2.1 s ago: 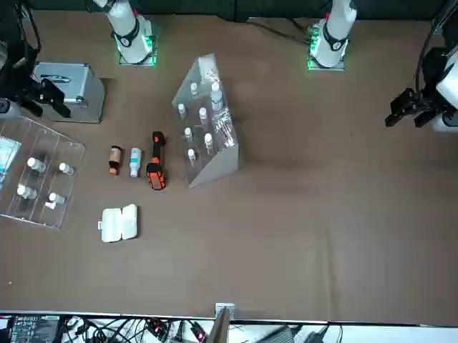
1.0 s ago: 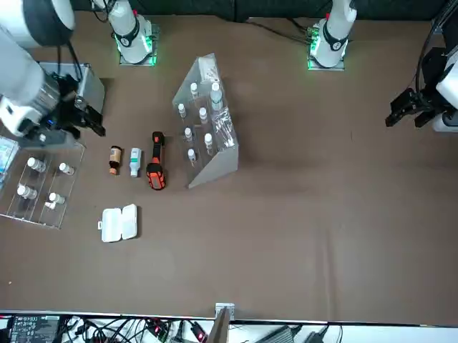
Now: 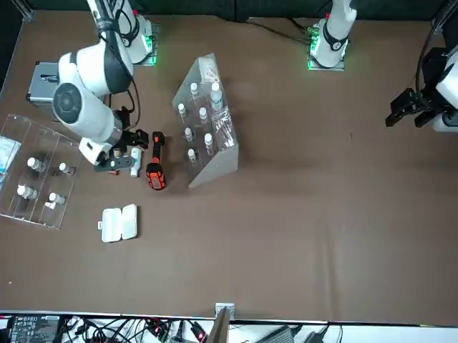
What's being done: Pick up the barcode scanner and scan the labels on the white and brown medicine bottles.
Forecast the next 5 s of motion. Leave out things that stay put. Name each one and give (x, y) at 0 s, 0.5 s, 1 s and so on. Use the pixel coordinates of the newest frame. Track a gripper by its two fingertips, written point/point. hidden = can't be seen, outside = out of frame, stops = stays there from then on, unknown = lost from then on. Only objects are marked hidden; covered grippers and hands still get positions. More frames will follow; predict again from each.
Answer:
orange and black barcode scanner: (156, 161) (156, 161) (156, 161) (156, 161) (156, 161) (156, 161) (156, 161) (156, 162) (153, 159) (145, 148) (133, 139)
left gripper: (147, 147)/(129, 149) (160, 152)/(144, 153) (162, 152)/(147, 153) (163, 153)/(148, 153) (165, 155)/(150, 155) (166, 155)/(151, 156) (166, 155)/(151, 156) (164, 156)/(152, 156) (160, 152)/(150, 152) (151, 142)/(141, 142) (138, 133)/(128, 133)

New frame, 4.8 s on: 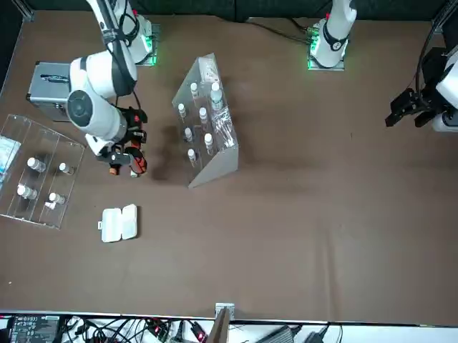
orange and black barcode scanner: (138, 142) (127, 135) (127, 129) (127, 130) (125, 131) (108, 129) (97, 128) (97, 129) (97, 129) (95, 131) (96, 136)
left gripper: (145, 136)/(134, 136) (132, 129)/(122, 129) (132, 124)/(121, 124) (132, 125)/(121, 125) (131, 125)/(119, 125) (114, 124)/(102, 124) (104, 124)/(92, 124) (104, 125)/(92, 125) (104, 125)/(92, 125) (103, 127)/(90, 127) (104, 132)/(91, 132)

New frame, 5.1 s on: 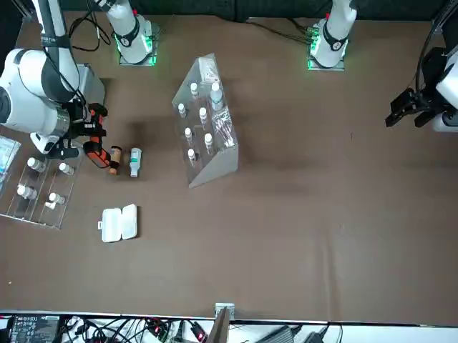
orange and black barcode scanner: (97, 137) (108, 144) (123, 152) (139, 166) (147, 177) (150, 181) (154, 180) (154, 176) (154, 169) (155, 166) (155, 165)
left gripper: (104, 133)/(92, 133) (115, 139)/(103, 139) (130, 147)/(118, 147) (146, 159)/(134, 159) (153, 170)/(142, 170) (157, 174)/(146, 174) (160, 173)/(150, 173) (160, 169)/(150, 169) (160, 162)/(151, 162) (161, 159)/(152, 159) (143, 159)/(130, 160)

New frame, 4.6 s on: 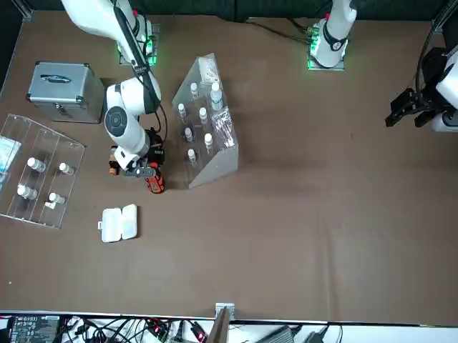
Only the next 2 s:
left gripper: (161, 159)/(152, 159) (140, 160)/(125, 160) (119, 161)/(99, 162) (97, 158)/(72, 160) (75, 134)/(47, 139)

